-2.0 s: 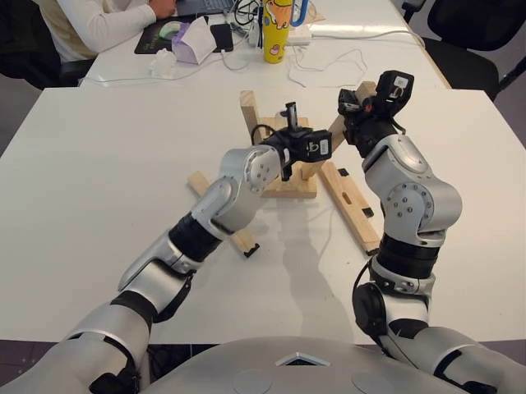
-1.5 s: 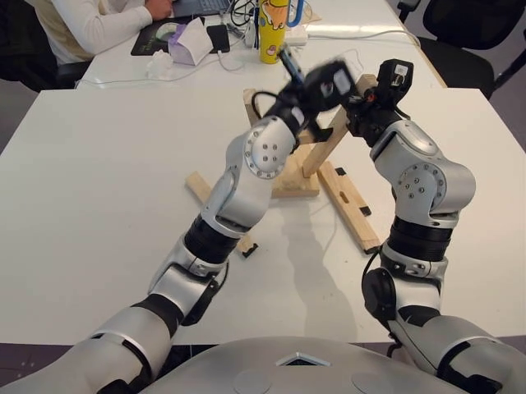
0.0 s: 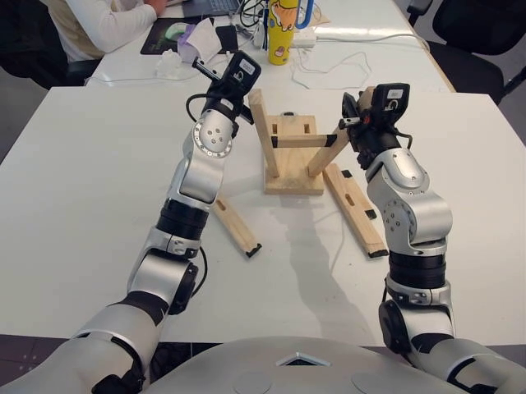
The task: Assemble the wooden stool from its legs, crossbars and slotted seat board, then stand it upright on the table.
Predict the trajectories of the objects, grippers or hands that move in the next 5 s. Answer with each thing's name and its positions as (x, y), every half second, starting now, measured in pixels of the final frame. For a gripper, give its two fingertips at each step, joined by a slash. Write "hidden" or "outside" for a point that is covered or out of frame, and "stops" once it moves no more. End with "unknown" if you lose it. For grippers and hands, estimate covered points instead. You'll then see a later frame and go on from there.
partly assembled wooden stool: (303, 145) (301, 143) (299, 142) (289, 145) (286, 146) (302, 144) (294, 144) (296, 144) (294, 146) (291, 148) (289, 150)
left gripper: (247, 89)/(250, 91) (242, 89)/(245, 91) (238, 89)/(242, 91) (166, 91)/(169, 92) (186, 94)/(189, 96) (247, 87)/(250, 89) (187, 59)/(192, 62) (173, 152)/(175, 155) (181, 155)/(183, 158) (189, 158)/(191, 162) (195, 160)/(197, 164)
right gripper: (346, 94)/(369, 94) (342, 88)/(366, 90) (339, 84)/(362, 85) (325, 89)/(348, 89) (323, 91)/(345, 91) (343, 90)/(365, 90) (334, 90)/(356, 90) (335, 90)/(358, 90) (331, 92)/(353, 91) (327, 94)/(348, 93) (323, 98)/(343, 95)

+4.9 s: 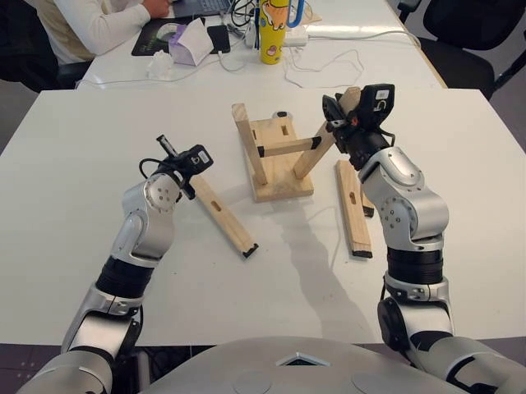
partly assembled wooden stool: (289, 149) (289, 151) (289, 152) (289, 152) (289, 152) (292, 151) (291, 153) (262, 167) (254, 199) (254, 213) (254, 213)
slotted wooden leg: (221, 213) (221, 213) (221, 213) (221, 213) (221, 213) (221, 213) (221, 213) (217, 216) (196, 225) (187, 229) (187, 229)
left gripper: (195, 161)/(197, 164) (194, 158)/(197, 161) (194, 154)/(196, 157) (194, 154)/(196, 157) (194, 153)/(196, 156) (194, 153)/(196, 156) (194, 153)/(196, 156) (191, 153)/(193, 156) (177, 154)/(180, 157) (195, 196)/(196, 198) (226, 250)/(226, 253)
right gripper: (324, 96)/(344, 94) (319, 103)/(341, 101) (315, 111)/(339, 109) (346, 39)/(369, 39) (364, 1)/(386, 2) (355, 26)/(368, 26) (418, 40)/(424, 39) (327, 113)/(330, 110) (301, 148)/(302, 145) (307, 163)/(308, 161) (305, 172)/(306, 170)

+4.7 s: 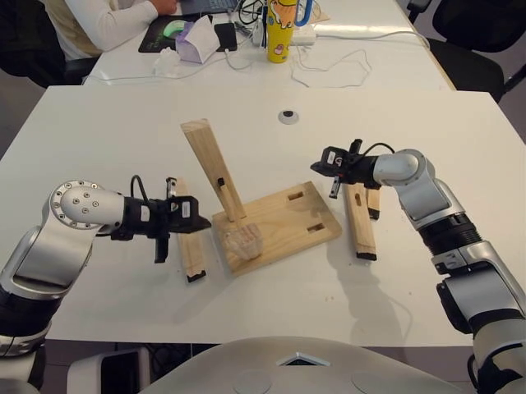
partly assembled wooden stool: (254, 213) (254, 213) (259, 206) (258, 191) stops
short wooden crossbar with black ends: (373, 194) (373, 194) (373, 194) (373, 194) (373, 194) (373, 194) (373, 194) (373, 194) (374, 194) (388, 175) (350, 48)
left gripper: (210, 223)/(210, 226) (236, 268)/(236, 271) (244, 256)/(244, 259) (218, 190)/(219, 193) (197, 157)/(199, 160) (169, 135)/(173, 136) (173, 158)/(177, 158) (173, 154)/(177, 154) (173, 151)/(177, 151) (172, 146)/(176, 146) (155, 78)/(159, 76)
right gripper: (311, 168)/(311, 166) (302, 175)/(302, 172) (296, 183)/(297, 180) (308, 204)/(309, 201) (337, 152)/(340, 148) (403, 169)/(407, 165) (381, 192)/(386, 187) (367, 198)/(381, 195) (366, 202)/(382, 201) (378, 188)/(395, 186) (343, 74)/(364, 65)

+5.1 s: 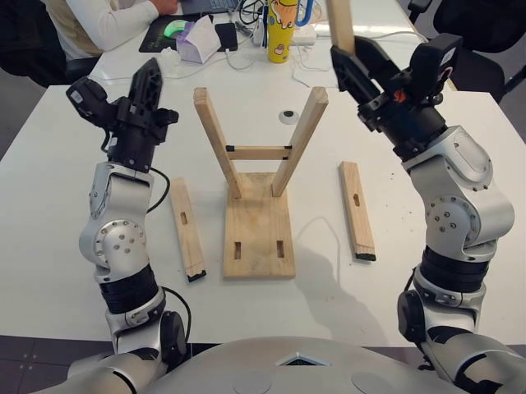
slotted wooden leg: (187, 229) (187, 229) (187, 229) (187, 229) (187, 229) (187, 229) (187, 229) (186, 230) (176, 226) (155, 216) (163, 209)
short wooden crossbar with black ends: (340, 18) (263, 71) (257, 95) (255, 96) (219, 124) (183, 152) (147, 180) (153, 200) (149, 200) (135, 191) (151, 183)
left gripper: (150, 61)/(155, 58) (250, 68)/(266, 60) (236, 57)/(256, 50) (230, 69)/(244, 63) (197, 101)/(210, 97) (164, 133)/(177, 131) (131, 165)/(143, 164) (135, 184)/(145, 184) (132, 184)/(143, 184) (121, 176)/(132, 176) (141, 167)/(151, 169)
right gripper: (333, 47)/(355, 36) (272, 103)/(289, 82) (266, 121)/(279, 98) (265, 121)/(278, 98) (301, 126)/(312, 111) (336, 132)/(346, 124) (372, 137)/(380, 136) (373, 136)/(377, 135) (372, 135)/(377, 134) (370, 130)/(374, 129) (370, 129)/(373, 128)

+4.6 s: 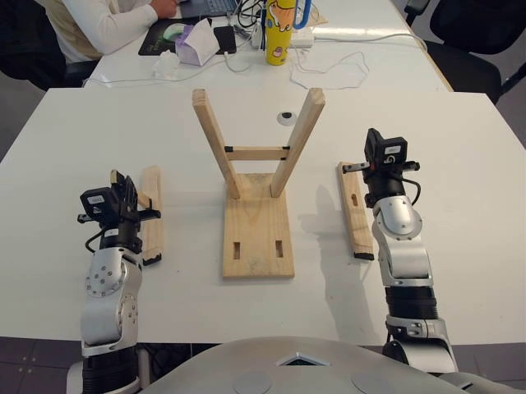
slotted wooden leg: (152, 214) (166, 208) (165, 207) (165, 207) (165, 207) (165, 207) (164, 207) (166, 206) (168, 206) (178, 205) (153, 147)
short wooden crossbar with black ends: (132, 190) (155, 181) (154, 179) (154, 179) (155, 179) (155, 180) (151, 180) (154, 178) (157, 179) (169, 180) (137, 126)
left gripper: (118, 176)/(129, 176) (147, 165)/(157, 167) (124, 97)/(143, 101) (51, 0)/(82, 0) (102, 44)/(112, 41) (153, 117)/(159, 116) (49, 104)/(58, 103) (119, 213)/(140, 218) (149, 214)/(171, 223) (162, 215)/(183, 224) (133, 168)/(156, 174)
right gripper: (370, 130)/(373, 129) (370, 129)/(373, 128) (365, 126)/(369, 126) (362, 123)/(367, 122) (362, 124)/(367, 123) (364, 115)/(368, 114) (364, 122)/(368, 121) (367, 126)/(372, 125) (362, 126)/(366, 125) (360, 123)/(364, 122) (373, 92)/(381, 94)

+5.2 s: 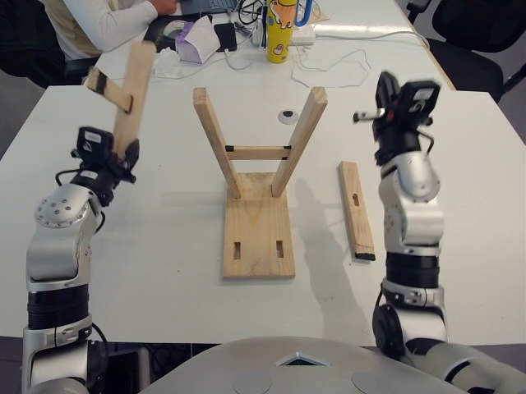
partly assembled wooden stool: (259, 189) (259, 189) (259, 189) (259, 189) (259, 189) (259, 189) (259, 189) (262, 187) (266, 167) (250, 126) (250, 126)
slotted wooden leg: (131, 108) (204, 61) (265, 68) (281, 75) (303, 64) (328, 42) (354, 19) (358, 13) (350, 16) (329, 76) (323, 103)
short wooden crossbar with black ends: (110, 90) (171, 27) (233, 34) (238, 62) hidden hidden hidden hidden (349, 2) (294, 62) (285, 118)
left gripper: (113, 137)/(137, 140) (177, 78)/(208, 97) (228, 83)/(256, 111) (233, 98)/(256, 125) (233, 132)/(252, 159) (230, 178)/(245, 206) (227, 224)/(238, 253) (236, 246)/(242, 275) (246, 226)/(254, 254) (244, 184)/(258, 204) (244, 184)/(258, 204)
right gripper: (382, 72)/(393, 76) (323, 28)/(328, 22) (296, 25)/(294, 0) (308, 19)/(303, 0) (332, 13)/(329, 0) (365, 8)/(367, 0) (398, 2)/(404, 0) (404, 0)/(413, 0) (395, 0)/(403, 0) (362, 26)/(354, 12) (330, 61)/(320, 53)

